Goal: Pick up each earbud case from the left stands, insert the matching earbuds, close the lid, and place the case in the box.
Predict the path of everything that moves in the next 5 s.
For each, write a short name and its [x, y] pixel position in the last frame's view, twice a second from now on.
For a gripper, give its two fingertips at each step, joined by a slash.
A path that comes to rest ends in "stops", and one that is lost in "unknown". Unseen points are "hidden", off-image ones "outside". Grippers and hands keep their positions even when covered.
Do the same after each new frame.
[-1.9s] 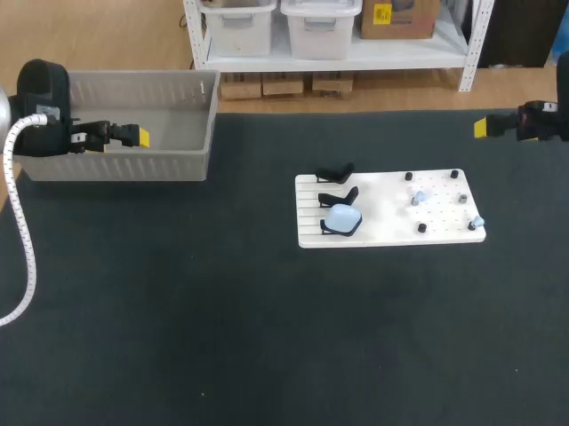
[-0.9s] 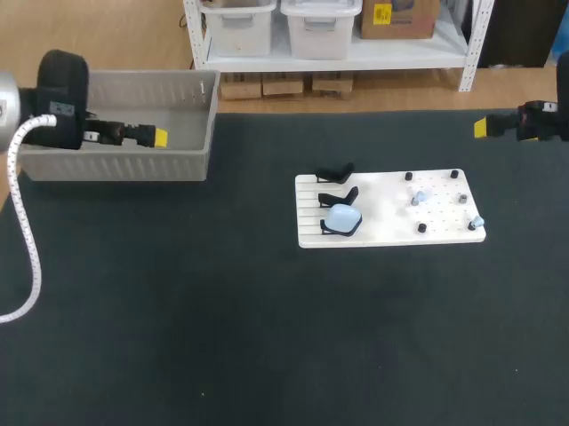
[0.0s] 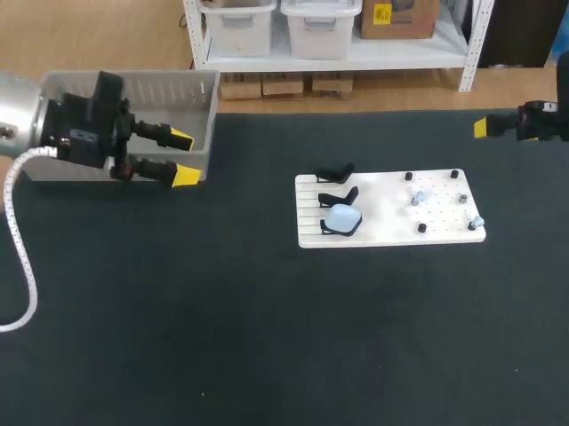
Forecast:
robot's left gripper: [191, 145]/[198, 175] [210, 162]/[206, 195] [256, 177]/[251, 214] [291, 186]/[288, 222] [315, 199]/[312, 235] [326, 200]/[326, 237] [332, 209]/[332, 230] [337, 209]/[337, 230] [340, 212]/[339, 228] [343, 219]/[342, 229] [341, 212]/[341, 222]

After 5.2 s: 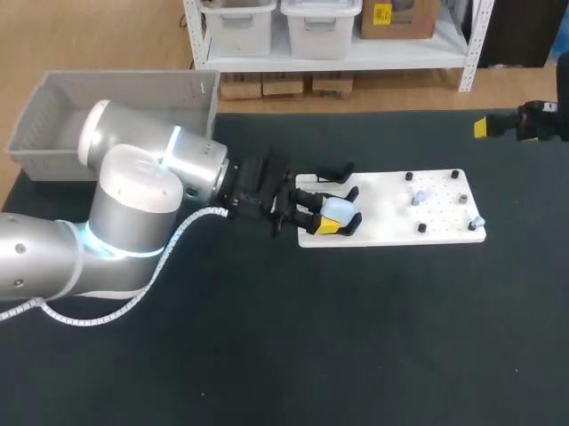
light blue earbud case: [339, 212] [340, 191] [335, 177] [334, 173] [334, 169] [336, 166] [341, 168] [346, 171] [352, 175] stops
robot's left gripper: [338, 215]/[337, 225] [344, 193]/[343, 203] [340, 178]/[339, 189] [340, 174]/[339, 186] [340, 173]/[339, 185] [341, 167]/[339, 178] [353, 168]/[351, 179] [356, 172]/[355, 184] stops
robot's right gripper: [477, 132]/[517, 135] [477, 132]/[517, 135] [477, 132]/[517, 135] [477, 132]/[517, 135] [477, 132]/[517, 135] [445, 161]/[483, 155] [416, 187]/[454, 171] [383, 195]/[425, 180] [365, 197]/[408, 184] [352, 192]/[395, 180] [352, 188]/[395, 179]

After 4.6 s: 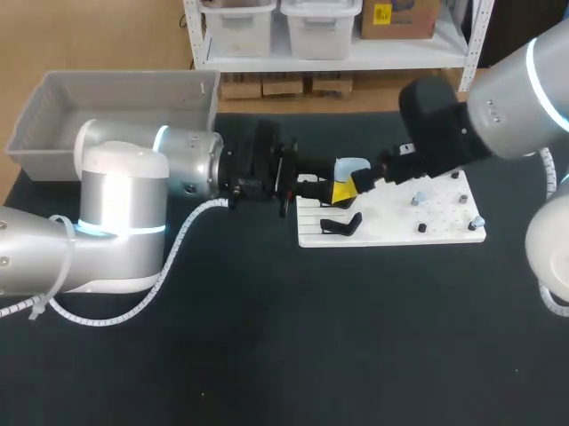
robot's right gripper: [352, 191]/[395, 179] [353, 186]/[396, 177] [355, 181]/[399, 174] [360, 154]/[404, 148] [417, 174]/[463, 156] [459, 215]/[511, 193] [466, 230]/[507, 206] [473, 227]/[492, 214] [474, 229]/[493, 215] [474, 228]/[492, 216] [473, 230]/[489, 218]

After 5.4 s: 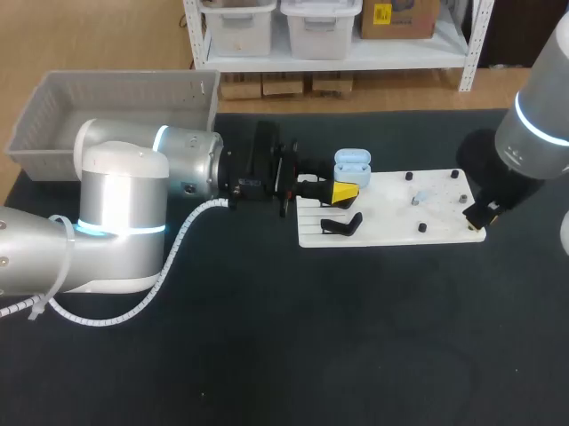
light blue earbud case: [353, 170] [353, 170] [353, 170] [353, 170] [353, 170] [353, 170] [358, 177] [357, 184] stops
light blue earbud: hidden hidden hidden hidden [425, 196] [413, 178] [398, 172] [390, 172] [380, 174] [383, 174] [370, 176]
robot's left gripper: [358, 175]/[357, 187] [358, 175]/[357, 187] [358, 175]/[357, 187] [358, 175]/[357, 187] [358, 175]/[357, 187] [358, 175]/[357, 187] [365, 182]/[364, 194] [363, 188]/[362, 201] stops
robot's right gripper: [476, 227]/[484, 221] [473, 224]/[480, 219] [471, 214]/[480, 209] [432, 202]/[444, 200] [420, 201]/[432, 200] [409, 182]/[421, 183] [395, 175]/[407, 178] [387, 175]/[399, 178] [377, 177]/[389, 180] [380, 176]/[392, 180] [370, 174]/[380, 179]

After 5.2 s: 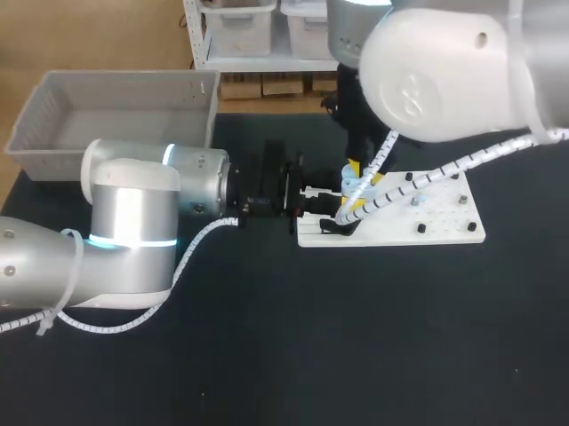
light blue earbud: [365, 177] [360, 173] [361, 173] [359, 176] [355, 179] stops
robot's right gripper: [366, 177]/[376, 182] [361, 175]/[371, 180] [363, 176]/[373, 181] [366, 178]/[376, 183] [362, 180]/[376, 187] [381, 161]/[415, 175] [433, 158]/[471, 172] [425, 180]/[459, 188] [410, 189]/[445, 197] [412, 194]/[438, 199] [414, 196]/[437, 202]

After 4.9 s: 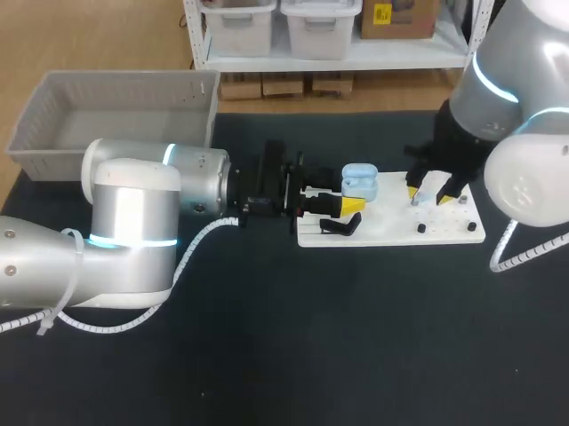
light blue earbud: [420, 197] [420, 197] [420, 197] [422, 195] [426, 193] [430, 190] [424, 181] [410, 166] [397, 160] [385, 166] [373, 171]
robot's right gripper: [414, 196]/[437, 202] [413, 198]/[433, 203] [413, 198]/[431, 203] [412, 199]/[428, 203] [415, 200]/[424, 202] [420, 196]/[430, 198] [433, 174]/[443, 176] [414, 162]/[425, 161] [393, 159]/[404, 157] [378, 166]/[388, 163] [367, 173]/[377, 169]

